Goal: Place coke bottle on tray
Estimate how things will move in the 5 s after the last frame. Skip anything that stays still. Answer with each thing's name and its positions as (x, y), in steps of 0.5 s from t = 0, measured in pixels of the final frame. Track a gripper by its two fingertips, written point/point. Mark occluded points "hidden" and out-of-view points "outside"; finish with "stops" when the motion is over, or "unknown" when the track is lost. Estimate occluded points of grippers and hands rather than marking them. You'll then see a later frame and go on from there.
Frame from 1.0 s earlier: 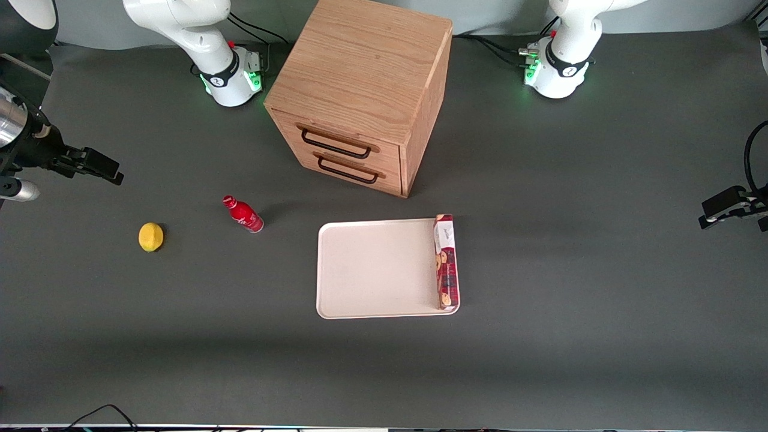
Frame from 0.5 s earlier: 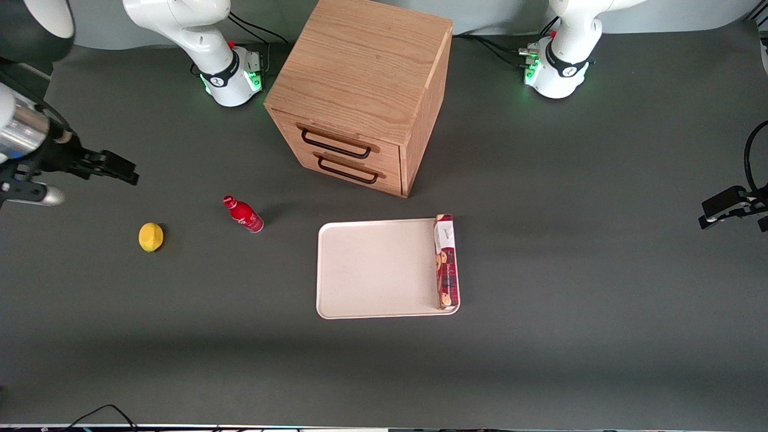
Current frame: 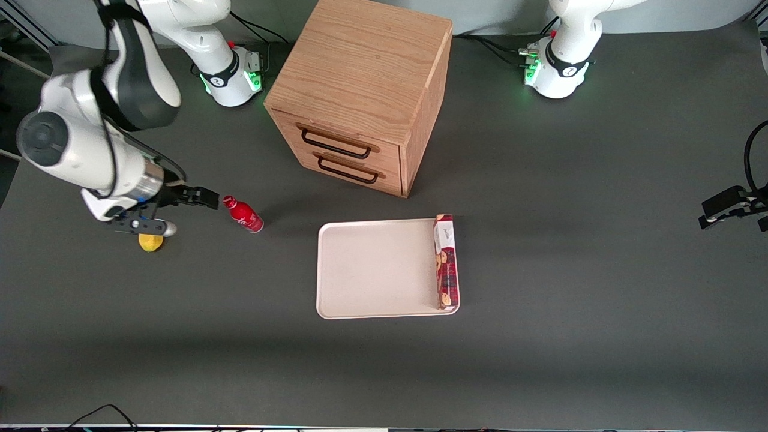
red coke bottle: (244, 215) (244, 215) (244, 215) (243, 216) (229, 218) (210, 223) (269, 248) (301, 261) (317, 268) (326, 272) (326, 272)
left gripper: (217, 205)/(218, 196) (227, 206)/(229, 196) (236, 206)/(239, 197) (239, 207)/(243, 197) (222, 207)/(225, 194) (200, 208)/(202, 191) (268, 239)/(271, 226) (304, 257)/(307, 246) (322, 268)/(325, 258) (310, 272)/(313, 262) (264, 268)/(268, 257)

